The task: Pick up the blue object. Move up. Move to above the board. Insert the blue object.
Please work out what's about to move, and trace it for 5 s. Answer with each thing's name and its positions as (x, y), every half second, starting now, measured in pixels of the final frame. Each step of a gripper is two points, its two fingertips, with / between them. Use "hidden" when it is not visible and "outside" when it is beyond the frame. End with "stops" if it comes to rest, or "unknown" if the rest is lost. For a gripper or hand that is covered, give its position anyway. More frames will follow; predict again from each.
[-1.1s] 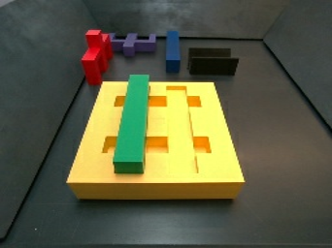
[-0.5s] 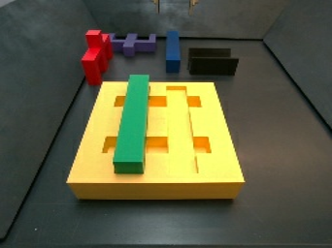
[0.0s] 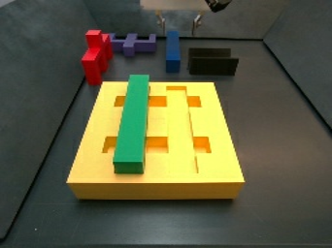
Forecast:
blue rectangular bar: (173, 51) (173, 51) (172, 51) (170, 52) (170, 52) (171, 46) (172, 38) hidden hidden hidden hidden
robot gripper: (164, 36)/(193, 36) (157, 46)/(187, 46) (161, 49)/(182, 49) (163, 50)/(178, 50) (164, 51)/(178, 51) (165, 45)/(179, 45) (165, 36)/(180, 36) outside outside outside outside

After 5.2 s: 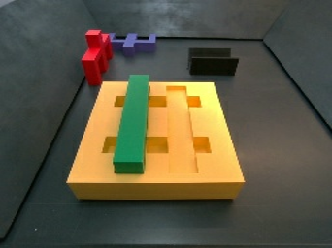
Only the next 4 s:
blue rectangular bar: hidden hidden (206, 65) (196, 99) (190, 111) (184, 117) (184, 120) (183, 121) (181, 122)
robot gripper: outside outside (183, 60)/(216, 60) (178, 95)/(206, 96) (173, 107)/(200, 107) (168, 113)/(196, 113) (168, 115)/(196, 115) (168, 118)/(195, 118) (167, 120)/(193, 120)

